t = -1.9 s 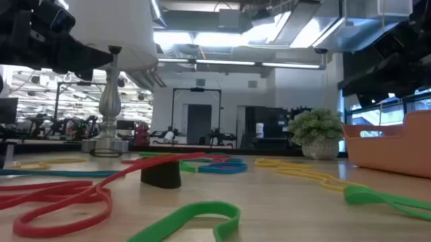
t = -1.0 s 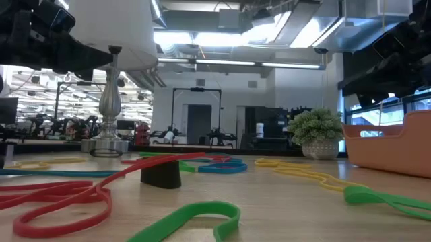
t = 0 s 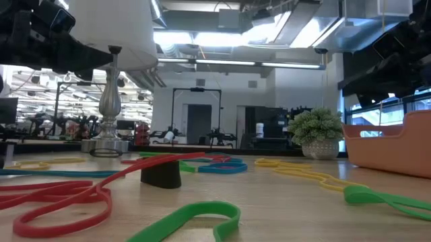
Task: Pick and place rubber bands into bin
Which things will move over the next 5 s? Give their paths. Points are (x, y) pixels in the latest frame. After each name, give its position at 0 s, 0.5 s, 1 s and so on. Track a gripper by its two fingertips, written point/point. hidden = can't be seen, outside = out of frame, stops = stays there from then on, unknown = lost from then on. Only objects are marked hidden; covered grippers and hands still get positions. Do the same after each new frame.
robot's left gripper: (112, 59)/(112, 59) (112, 59)/(112, 59) (112, 59)/(112, 59) (113, 59)/(113, 59) (120, 71)/(120, 71) (134, 93)/(134, 93) (134, 96)/(134, 96) (137, 101)/(135, 101) (136, 133)/(129, 134) (146, 151)/(143, 154) (141, 160)/(141, 160)

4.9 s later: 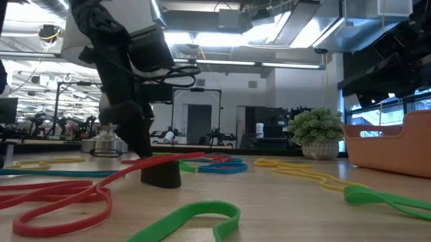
red rubber band: (144, 161) (161, 125) (171, 91) (170, 86) (178, 83) (212, 67) (229, 62) (232, 62) (233, 60) (248, 61) (318, 73)
robot's left gripper: (144, 164)/(143, 165) (155, 104)/(155, 104) (167, 54)/(167, 54) (174, 40)/(174, 40) (185, 48)/(185, 48) (222, 19)/(222, 19) (239, 21)/(239, 21) (240, 21)/(240, 21) (241, 19)/(241, 19) (240, 20)/(242, 17) (218, 21)/(218, 17)
robot's right gripper: (348, 86)/(347, 87) (348, 85)/(347, 87) (348, 86)/(347, 87) (345, 69)/(344, 70) (292, 13)/(292, 13) (239, 14)/(241, 20) (241, 12)/(244, 24) (240, 9)/(242, 18) (240, 15)/(241, 18) (245, 25)/(245, 25) (317, 37)/(317, 37)

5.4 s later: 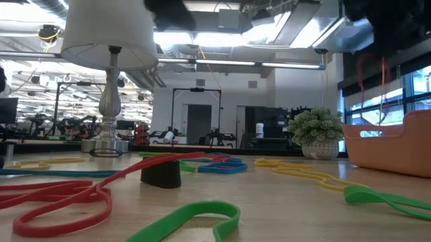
red rubber band: (374, 83) (395, 120) hidden hidden hidden hidden hidden hidden hidden hidden hidden
robot's left gripper: (192, 29)/(192, 26) (163, 28)/(163, 28) (155, 45)/(155, 45) (155, 46)/(155, 46) (156, 46)/(156, 45) (158, 42)/(158, 42) (160, 40)/(160, 40) (159, 40)/(159, 40) (152, 50)/(152, 49) (149, 54)/(149, 54) (148, 55)/(148, 55)
robot's right gripper: (381, 62)/(381, 62) (407, 122)/(407, 122) (410, 139)/(419, 140) (411, 135)/(426, 140) (415, 138)/(428, 140) (412, 138)/(415, 138) (342, 102)/(346, 106) (263, 75)/(264, 76) (255, 127)/(265, 128) (247, 151)/(262, 152) (251, 161)/(258, 161)

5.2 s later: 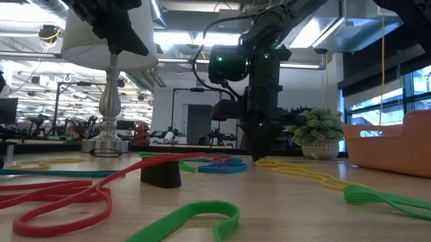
yellow rubber band: (272, 163) (267, 127) (339, 86) hidden hidden hidden hidden hidden hidden hidden hidden
robot's left gripper: (147, 54)/(147, 53) (147, 53)/(147, 53) (149, 47)/(149, 47) (151, 36)/(151, 36) (149, 34)/(149, 34) (150, 35)/(150, 35) (151, 36)/(151, 36) (167, 60)/(167, 60) (130, 116)/(130, 116) (115, 148)/(113, 149) (116, 147)/(116, 147)
robot's right gripper: (253, 159)/(257, 160) (256, 117)/(257, 117) (324, 65)/(325, 65) (408, 121)/(408, 121) (413, 148)/(418, 149) (406, 140)/(420, 143) (375, 68)/(380, 78) (359, 32)/(358, 40) (341, 37)/(342, 44) (325, 34)/(327, 42) (316, 39)/(319, 46)

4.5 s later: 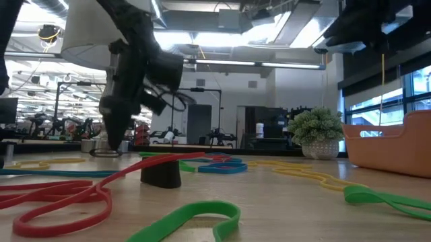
black rubber band: (106, 153) (108, 145) (207, 66) (253, 11) (252, 11) (252, 11) (270, 19) (301, 33) (364, 78) hidden hidden
robot's left gripper: (115, 148)/(113, 149) (116, 147)/(116, 147) (216, 61)/(216, 61) (256, 3)/(256, 3) outside outside (252, 2)/outside (201, 9)/(202, 4) (178, 29)/(178, 27) (174, 36)/(175, 34) (178, 31)/(178, 31)
robot's right gripper: (325, 34)/(327, 42) (316, 39)/(319, 46) (287, 49)/(292, 55) (251, 12)/(258, 26) (247, 2)/(252, 14) (250, 8)/(250, 9) (251, 9)/(251, 9) (276, 19)/(276, 19) (381, 75)/(381, 75) (421, 151)/(422, 151) (415, 146)/(424, 148)

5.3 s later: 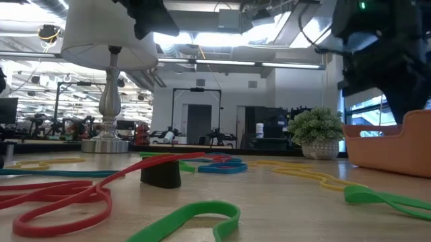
blue rubber band: (228, 159) (228, 159) (228, 159) (228, 159) (228, 159) (228, 159) (229, 159) (249, 145) (314, 87) (378, 85) hidden
robot's left gripper: (178, 34)/(178, 33) (177, 36)/(178, 29) (160, 49)/(159, 43) (144, 51)/(143, 47) (143, 51)/(141, 47) (143, 52)/(141, 47) (140, 56)/(138, 51) (140, 55)/(139, 51) (151, 39)/(149, 33) (156, 42)/(154, 37) (163, 50)/(162, 45)
robot's right gripper: (400, 123)/(409, 127) (313, 64)/(315, 73) (236, 87)/(244, 94) (211, 141)/(223, 144) (220, 151)/(224, 152) (233, 153)/(236, 153) (234, 164)/(242, 164) (243, 119)/(243, 119) (317, 51)/(317, 51) (408, 99)/(408, 99) outside

